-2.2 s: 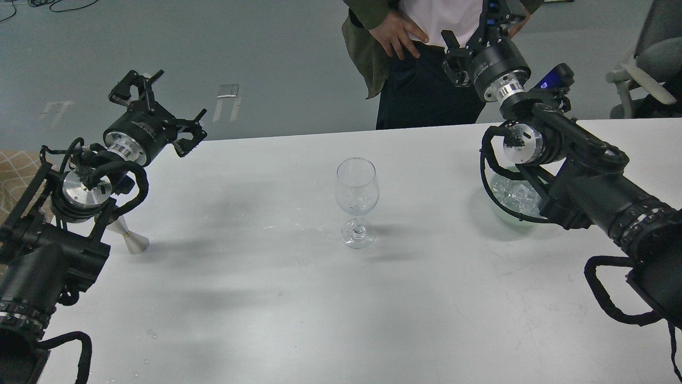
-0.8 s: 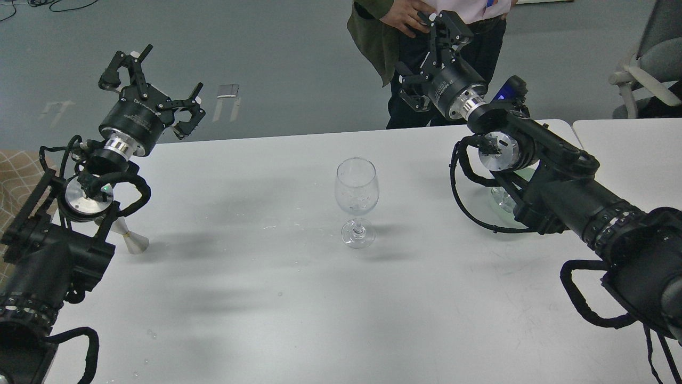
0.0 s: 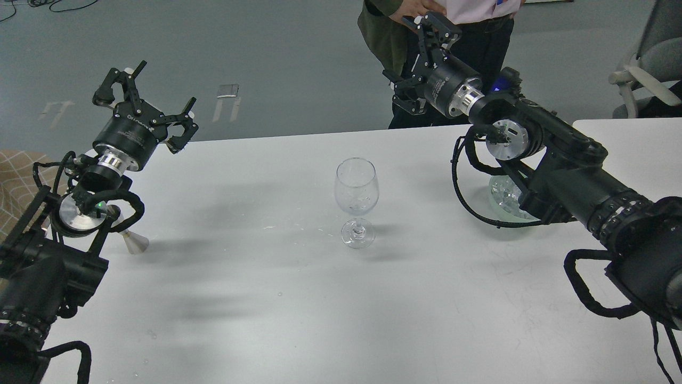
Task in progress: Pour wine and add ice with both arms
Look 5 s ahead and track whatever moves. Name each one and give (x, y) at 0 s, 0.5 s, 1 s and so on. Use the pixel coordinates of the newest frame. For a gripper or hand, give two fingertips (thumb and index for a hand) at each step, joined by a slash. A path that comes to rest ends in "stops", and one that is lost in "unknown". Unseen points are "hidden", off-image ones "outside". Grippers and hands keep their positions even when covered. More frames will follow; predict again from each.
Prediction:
human hand on the left: (443, 11)/(432, 30) (437, 15)/(426, 37) (434, 19)/(425, 39) (434, 20)/(425, 40) (434, 21)/(425, 41) (434, 21)/(425, 40) (434, 19)/(425, 40) stops
robot's left gripper: (145, 65)/(191, 98) (150, 73)/(195, 105) (151, 72)/(196, 104) (147, 68)/(192, 101) (146, 68)/(192, 100) (143, 68)/(190, 99) (111, 50)/(161, 87) (37, 119)/(95, 151) (63, 195)/(117, 213) (55, 228)/(109, 242) (74, 242)/(125, 252)
robot's right gripper: (404, 25)/(387, 73) (408, 13)/(390, 63) (405, 9)/(387, 59) (404, 9)/(386, 59) (403, 9)/(385, 59) (405, 8)/(386, 59) (406, 8)/(388, 59) (406, 11)/(389, 61) (408, 15)/(390, 64) stops

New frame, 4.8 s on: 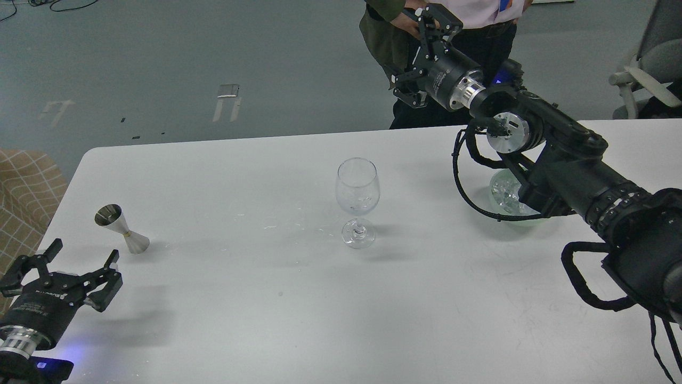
steel jigger: (121, 228) (121, 228) (121, 228) (121, 228) (121, 228) (121, 228) (119, 221) (117, 213) (138, 178) (181, 154) (224, 141)
robot's left gripper: (61, 242)/(114, 252) (86, 230)/(134, 239) (107, 230)/(152, 239) (112, 225)/(151, 235) (114, 219)/(144, 226) (118, 218)/(138, 222) (124, 217)/(129, 218) (125, 209)/(125, 209) (144, 171)/(144, 171) (192, 151)/(192, 151) (232, 140)/(232, 140)
robot's right gripper: (405, 17)/(388, 66) (405, 19)/(388, 68) (405, 20)/(388, 69) (406, 20)/(389, 69) (404, 24)/(388, 73) (405, 26)/(389, 75) (404, 24)/(388, 73) (404, 29)/(389, 77) (406, 29)/(391, 76) (421, 25)/(403, 72) (428, 31)/(410, 78)

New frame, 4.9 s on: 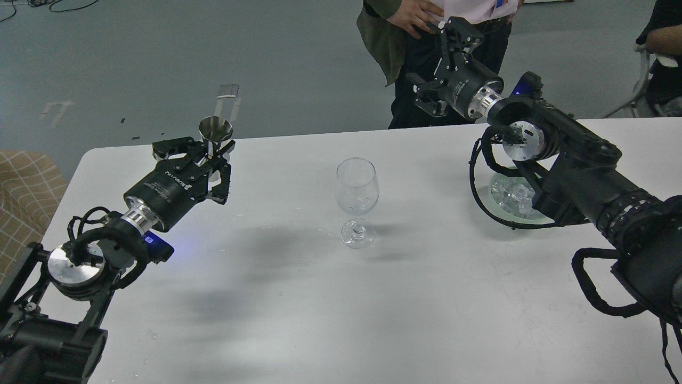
steel jigger: (215, 142) (265, 139) (291, 141) (315, 150) (314, 144) (320, 147) (316, 152) (310, 152) (309, 143) (313, 135) (297, 129)
robot's left gripper: (224, 139)/(224, 139) (276, 136)/(276, 136) (301, 138)/(301, 138) (323, 146)/(323, 146) (320, 138)/(320, 138) (324, 141)/(324, 141) (316, 141)/(316, 141) (309, 142)/(309, 142) (306, 127)/(306, 127) (309, 115)/(309, 115) (306, 108)/(306, 108)

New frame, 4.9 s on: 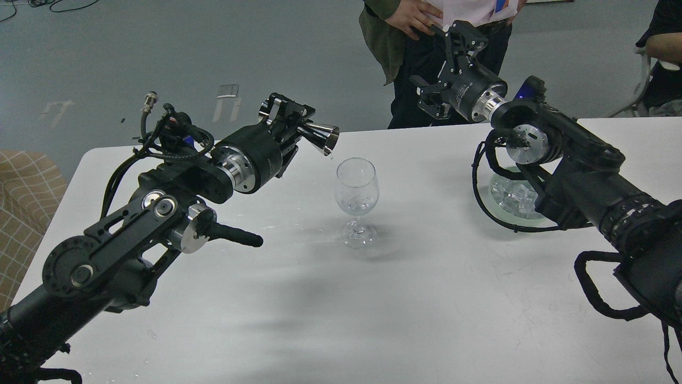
steel jigger: (313, 132) (220, 115) (165, 122) (168, 154) (171, 186) (173, 201) (175, 210) (177, 217) (178, 223) (175, 227) (171, 228)
robot's left gripper: (307, 111)/(307, 111) (240, 75)/(240, 75) (174, 127)/(175, 128) (177, 167)/(180, 169) (178, 180)/(182, 181) (181, 192)/(186, 194) (178, 201)/(187, 204) (178, 199)/(190, 204) (178, 203)/(194, 210) (174, 208)/(195, 217) (161, 211)/(202, 226)
robot's right gripper: (433, 33)/(414, 79) (434, 32)/(414, 79) (432, 29)/(412, 76) (429, 16)/(409, 65) outside/(404, 36) outside/(399, 28) outside/(398, 33) outside/(399, 36) outside/(400, 42) outside/(401, 47) outside/(401, 48)

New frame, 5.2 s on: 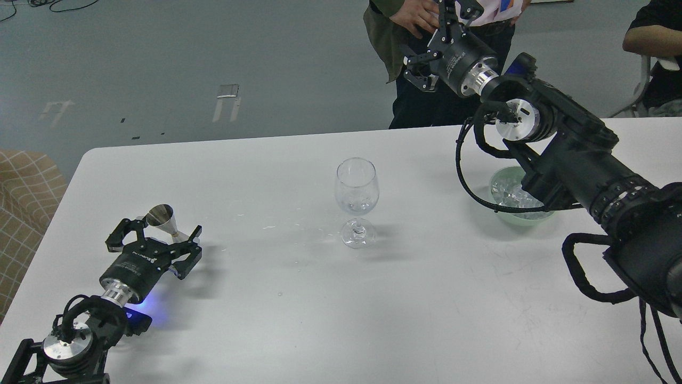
human hand on the left: (440, 9)/(436, 31) (440, 9)/(436, 31) (440, 11)/(437, 32) (439, 12)/(436, 33) (441, 10)/(438, 32) (441, 17)/(441, 32) (406, 52)/(418, 54) (326, 66)/(301, 75) (369, 82)/(356, 95) (423, 58)/(416, 67) (449, 64)/(439, 75)
robot's left gripper: (158, 211)/(199, 227) (130, 227)/(173, 245) (53, 232)/(102, 250) outside/(39, 154) (15, 67)/(67, 103) (46, 61)/(96, 96) (81, 51)/(127, 88) (92, 56)/(136, 92) stops
robot's right gripper: outside/(401, 48) outside/(401, 48) (426, 3)/(402, 52) (420, 11)/(401, 60) (420, 18)/(407, 68) (485, 47)/(498, 84) (524, 118)/(562, 110) (532, 183)/(566, 158) (517, 202)/(548, 179) (510, 201)/(530, 186) (509, 205)/(528, 190)

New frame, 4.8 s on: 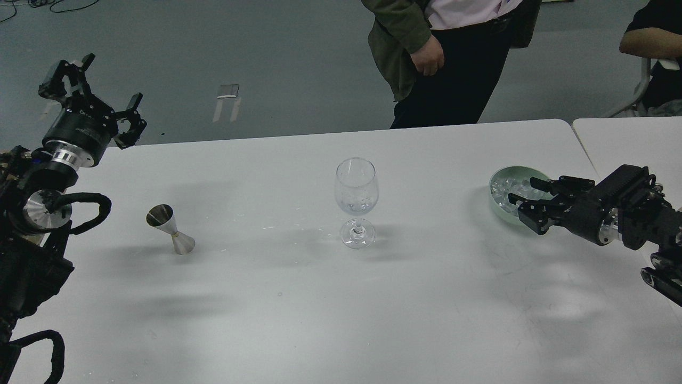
clear ice cube: (517, 189) (517, 189) (517, 186) (517, 132) (501, 97) (474, 80) (445, 72) (427, 70) stops
human hand on the left: (442, 63)/(434, 74) (459, 66)/(448, 77) (462, 62)/(454, 70) (468, 59)/(460, 68) (471, 67)/(461, 74) (462, 76)/(455, 83) outside outside outside outside outside
robot's right gripper: (510, 203)/(530, 189) (508, 203)/(521, 193) (515, 197)/(515, 197) (512, 137)/(512, 137) (493, 108)/(493, 108) (470, 89)/(470, 89) (440, 81)/(440, 81) (419, 82)/(419, 82) stops

